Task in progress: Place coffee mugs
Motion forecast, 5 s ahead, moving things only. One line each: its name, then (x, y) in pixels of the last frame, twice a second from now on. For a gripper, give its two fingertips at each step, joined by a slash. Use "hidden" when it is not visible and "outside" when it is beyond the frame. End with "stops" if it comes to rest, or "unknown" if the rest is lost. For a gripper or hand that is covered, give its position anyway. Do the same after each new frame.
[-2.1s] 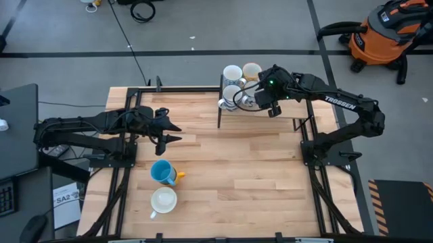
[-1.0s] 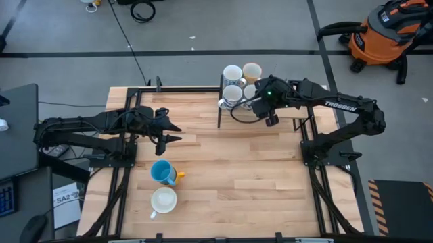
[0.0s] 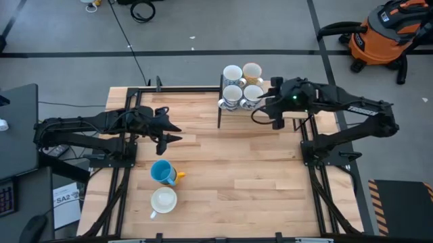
green mug with white interior: (164, 201) (164, 201) (164, 201) (164, 201) (164, 201) (164, 201) (164, 201) (164, 201) (164, 201) (164, 201) (170, 193)
robot's left gripper: (182, 131)/(182, 138) (188, 126)/(188, 131) (186, 144)/(183, 151) (184, 169)/(181, 177) (174, 182)/(172, 191) (163, 184)/(162, 192) (162, 184)/(163, 192) (163, 185)/(165, 193) (162, 184)/(163, 191) stops
robot's right gripper: (258, 109)/(258, 98) (259, 122)/(258, 111) (257, 127)/(257, 117) stops

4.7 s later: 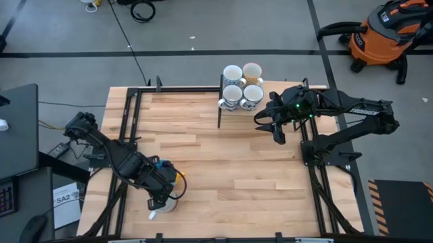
green mug with white interior: (164, 200) (174, 189) (185, 177) (196, 165) (212, 158) (229, 150) (239, 145) stops
robot's left gripper: (163, 187)/(163, 188) (162, 188)/(162, 189) (164, 186)/(164, 187) (187, 150)/(187, 151) (208, 136)/(208, 136) (227, 143)/(228, 143) (229, 140)/(230, 140) (229, 139)/(230, 139) (230, 139)/(231, 139) stops
robot's right gripper: (255, 129)/(255, 119) (255, 129)/(255, 119) (255, 129)/(255, 119) (255, 129)/(255, 119) (261, 132)/(262, 123) (268, 135)/(268, 125) stops

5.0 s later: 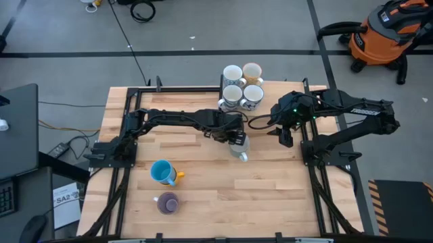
green mug with white interior: (239, 146) (239, 146) (239, 146) (239, 146) (239, 146) (239, 146) (239, 146) (239, 146) (243, 148) (250, 148) (263, 143)
robot's left gripper: (228, 140)/(233, 141) (228, 137)/(233, 138) (205, 145)/(206, 150) (182, 142)/(181, 148) (177, 145)/(176, 151) stops
robot's right gripper: (267, 135)/(268, 125) (267, 135)/(268, 125) (264, 137)/(263, 128) (240, 135)/(242, 126) (228, 143)/(233, 136) (227, 145)/(234, 140) (227, 149)/(234, 143) (231, 151)/(234, 148) (237, 155)/(238, 154) (246, 153)/(246, 152) (262, 147)/(262, 145)

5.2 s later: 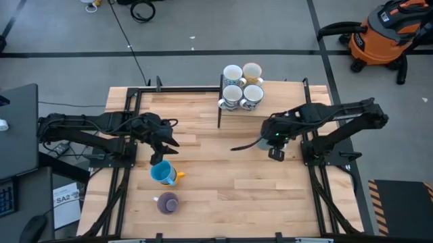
green mug with white interior: (269, 140) (276, 126) (279, 99) (278, 83) (274, 77) stops
robot's right gripper: (267, 143)/(268, 142) (276, 130)/(276, 128) (277, 103)/(278, 101) (276, 89)/(277, 87) (273, 83)/(274, 81) stops

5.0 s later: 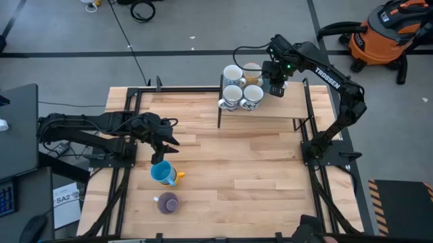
robot's left gripper: (180, 145)/(179, 151) (180, 145)/(179, 151) (180, 145)/(179, 151) (180, 145)/(179, 151) (180, 145)/(179, 151) (179, 145)/(179, 151) (178, 146)/(178, 151) (162, 149)/(162, 154) (159, 151)/(159, 157) (163, 156)/(163, 162) (167, 158)/(167, 165)
robot's right gripper: (270, 85)/(271, 82) (271, 86)/(272, 80) (270, 87)/(272, 79) (270, 87)/(272, 79) (273, 76)/(275, 68) (262, 83)/(263, 75) (248, 103)/(248, 94) (244, 127)/(242, 117) (236, 145)/(234, 135) (234, 150)/(233, 141) (235, 151)/(233, 142)

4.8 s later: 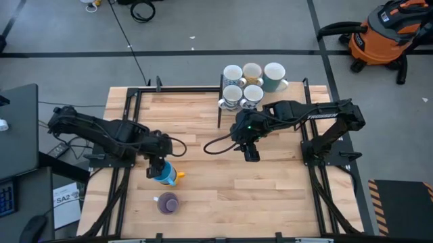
light blue mug: (164, 172) (164, 172) (164, 173) (168, 175) (172, 175) (192, 164) (225, 155) (226, 163) (216, 163) (212, 163) (218, 165)
robot's left gripper: (165, 158)/(166, 164) (168, 159)/(168, 165) (170, 160)/(170, 166) (170, 162)/(170, 165) (171, 165)/(171, 165) (186, 154)/(186, 155) (225, 144)/(225, 144) (229, 154)/(229, 155) (223, 156)/(223, 157) (222, 160)/(222, 160) (229, 161)/(228, 161)
robot's right gripper: (235, 151)/(233, 142) (235, 151)/(233, 142) (234, 151)/(233, 141) (234, 151)/(232, 141) (235, 151)/(233, 142) (249, 142)/(248, 132) (263, 124)/(263, 115) stops

